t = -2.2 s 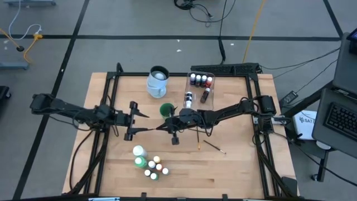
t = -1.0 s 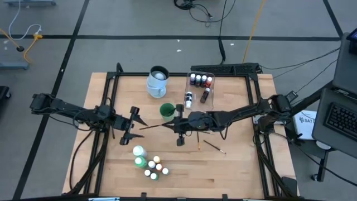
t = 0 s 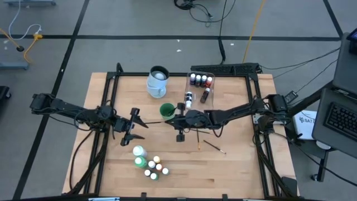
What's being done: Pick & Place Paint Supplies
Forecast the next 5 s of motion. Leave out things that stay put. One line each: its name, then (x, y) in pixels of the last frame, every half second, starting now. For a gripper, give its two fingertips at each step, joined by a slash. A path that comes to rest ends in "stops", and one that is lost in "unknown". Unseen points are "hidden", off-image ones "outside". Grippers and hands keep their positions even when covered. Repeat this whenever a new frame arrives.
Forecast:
dark paintbrush: (156, 122) (156, 124) (156, 126) (156, 128) (156, 125) (155, 124) (155, 123) (155, 124) (155, 117) (165, 112) (170, 108)
robot's left gripper: (148, 128)/(144, 139) (147, 130)/(143, 141) (146, 130)/(142, 141) (145, 127)/(141, 138) (144, 125)/(141, 136) (147, 120)/(144, 132) (149, 119)/(147, 131) (149, 125)/(149, 126) (152, 117)/(152, 117) (170, 109)/(170, 109) (171, 103)/(171, 103)
robot's right gripper: (165, 121)/(165, 121) (166, 120)/(166, 120) (164, 121)/(164, 121) (164, 125)/(164, 125) (164, 122)/(164, 122) (162, 122)/(162, 122) (162, 121)/(162, 121) (162, 122)/(162, 122) (170, 132)/(170, 130) (178, 147)/(178, 146) (194, 146)/(194, 146)

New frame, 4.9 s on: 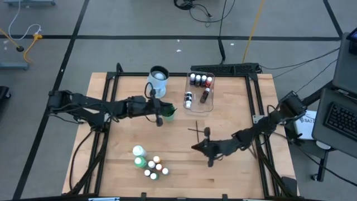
robot's left gripper: (173, 105)/(173, 105) (169, 102)/(169, 102) (170, 102)/(170, 102) (171, 103)/(172, 107) (159, 99)/(160, 105) (142, 107)/(142, 108) (144, 111)/(144, 111) (144, 112)/(144, 112) (143, 109)/(143, 109) stops
robot's right gripper: (191, 147)/(191, 147) (196, 141)/(196, 141) (196, 141)/(196, 141) (196, 140)/(196, 140) (196, 141)/(196, 140) (197, 131)/(197, 131) (202, 123)/(202, 123) (203, 125)/(203, 124) (208, 124)/(208, 124) stops

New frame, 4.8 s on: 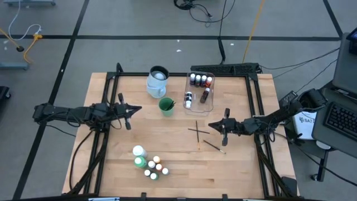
paintbrush with silver ferrule: (215, 147) (215, 147) (215, 147) (215, 147) hidden hidden (215, 147) (215, 147) (215, 147) (212, 147) (197, 148)
robot's right gripper: (208, 124)/(208, 124) (208, 124)/(208, 124) (205, 122)/(205, 122) (208, 125)/(208, 125) (199, 132)/(199, 132) (217, 140)/(217, 139) (223, 156)/(226, 151) (224, 154)/(227, 149) (224, 154)/(225, 151) (223, 153)/(223, 153) (205, 152)/(205, 152)

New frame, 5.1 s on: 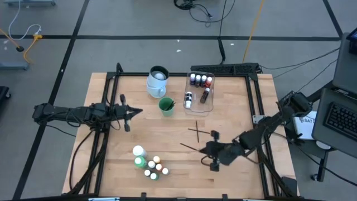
paintbrush with silver ferrule: (193, 149) (177, 136) (168, 133) (161, 130) (158, 126) (157, 125) (156, 126) (156, 126) (147, 121) (152, 110) (161, 105)
robot's left gripper: (143, 110)/(143, 111) (146, 120)/(146, 121) (148, 124)/(145, 134) (150, 124)/(147, 136) (150, 124)/(146, 137) (149, 123)/(146, 136) (149, 127)/(147, 132) (150, 127)/(149, 127) (146, 122)/(146, 122) (154, 109)/(154, 109) (169, 99)/(169, 99)
robot's right gripper: (199, 151)/(199, 151) (179, 137)/(179, 137) (170, 132)/(170, 132) (161, 132)/(161, 132) (160, 125)/(160, 125) (160, 123)/(160, 123) (160, 123)/(160, 123) (161, 125)/(161, 124) (178, 128)/(178, 125) (198, 123)/(198, 123) (202, 118)/(202, 118)

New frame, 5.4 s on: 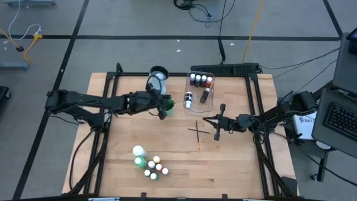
robot's left gripper: (171, 96)/(171, 96) (168, 94)/(169, 94) (173, 97)/(173, 97) (174, 98)/(174, 98) (174, 99)/(174, 99) (171, 96)/(173, 100) (139, 93)/(140, 95) (142, 104)/(142, 105) (145, 110)/(145, 110) stops
robot's right gripper: (202, 118)/(202, 118) (202, 117)/(202, 117) (202, 118)/(202, 117) (202, 118)/(202, 118) (202, 118)/(202, 118) (202, 118)/(202, 118) (202, 119)/(202, 119) (202, 120)/(202, 120) (202, 116)/(202, 116) (206, 119)/(206, 119) (217, 133)/(218, 132)

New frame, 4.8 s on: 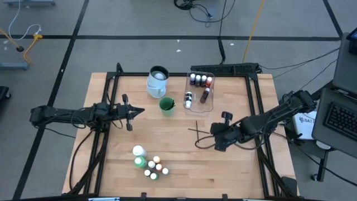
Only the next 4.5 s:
thin dark paintbrush: (199, 131) (199, 131) (199, 131) (199, 131) (199, 131) (199, 132) (201, 136) (200, 132) (180, 133) (175, 135)
paintbrush with gold tip: (197, 136) (197, 136) (197, 136) (197, 136) (197, 136) (197, 137) (196, 143) (190, 156) stops
robot's left gripper: (145, 109)/(145, 110) (145, 109)/(145, 110) (145, 109)/(145, 110) (145, 109)/(145, 110) (145, 109)/(145, 110) (145, 109)/(145, 110) (145, 109)/(145, 110) (145, 109)/(145, 110) (143, 117)/(143, 118) (143, 115)/(143, 116)
robot's right gripper: (214, 130)/(214, 130) (216, 136)/(218, 130) (211, 137)/(213, 129) (212, 136)/(214, 129) (212, 135)/(212, 131) (214, 135)/(214, 135) (216, 139)/(216, 139) (214, 137)/(214, 137) (186, 139)/(186, 139) (170, 131)/(170, 131)

